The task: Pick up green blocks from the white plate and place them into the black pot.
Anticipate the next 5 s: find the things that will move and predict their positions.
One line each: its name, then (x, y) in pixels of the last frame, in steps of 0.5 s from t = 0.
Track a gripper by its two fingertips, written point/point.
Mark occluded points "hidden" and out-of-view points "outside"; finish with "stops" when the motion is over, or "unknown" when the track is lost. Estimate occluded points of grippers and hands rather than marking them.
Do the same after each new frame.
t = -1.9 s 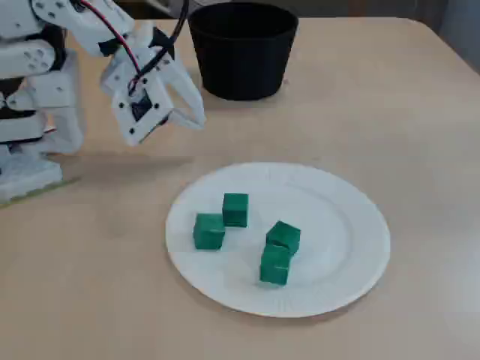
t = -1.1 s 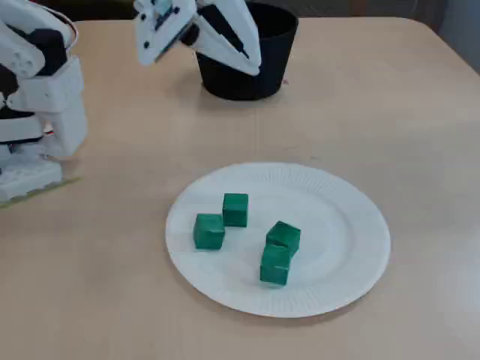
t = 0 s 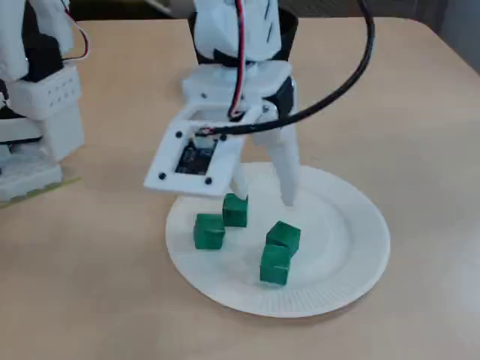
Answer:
green block: (283, 238) (283, 238) (288, 235) (312, 218) hidden hidden hidden hidden hidden hidden hidden
gripper: (247, 201)/(286, 207) (256, 222)/(313, 237) (261, 238)/(310, 255) (291, 243)/(310, 248) outside outside (251, 9)/outside (253, 8)/outside (274, 52)/(274, 52) (227, 155)/(227, 155) (228, 214)/(274, 219)

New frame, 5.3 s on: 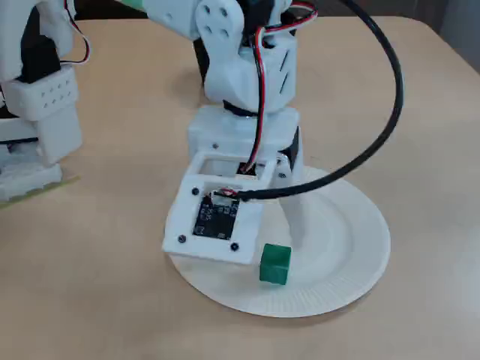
green block: (275, 264) (275, 264) hidden (359, 61) hidden hidden hidden hidden hidden hidden hidden
gripper: (241, 240)/(294, 248) (254, 262)/(301, 271) (262, 269)/(282, 273) outside outside (247, 15)/outside (259, 33)/(259, 32) (220, 145)/(220, 145) (186, 183)/(186, 183) (197, 194)/(254, 192) (226, 207)/(280, 206)

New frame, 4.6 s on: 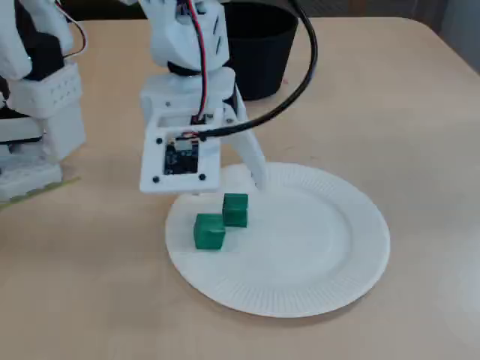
green block: (235, 210) hidden (269, 200) hidden hidden hidden hidden hidden hidden hidden hidden
gripper: (202, 195)/(260, 193) (226, 210)/(279, 210) (241, 222)/(259, 222) (341, 41)/(356, 26) outside (256, 14)/outside (264, 25)/(264, 24) (226, 132)/(226, 132) (183, 199)/(184, 199) (185, 217)/(248, 214) (191, 227)/(247, 227)

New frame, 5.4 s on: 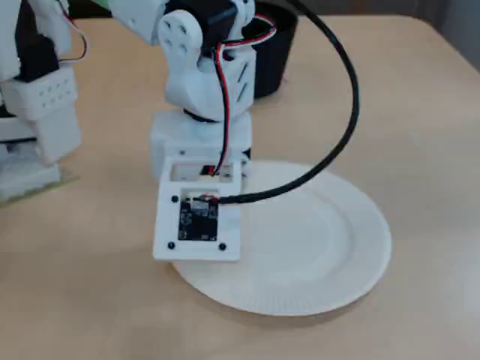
gripper: (195, 235)/(215, 236) (296, 165)/(315, 158) outside (240, 5)/outside (232, 7)/outside outside (251, 33)/(251, 33) (218, 98)/(218, 98) (205, 134)/(205, 134) stops

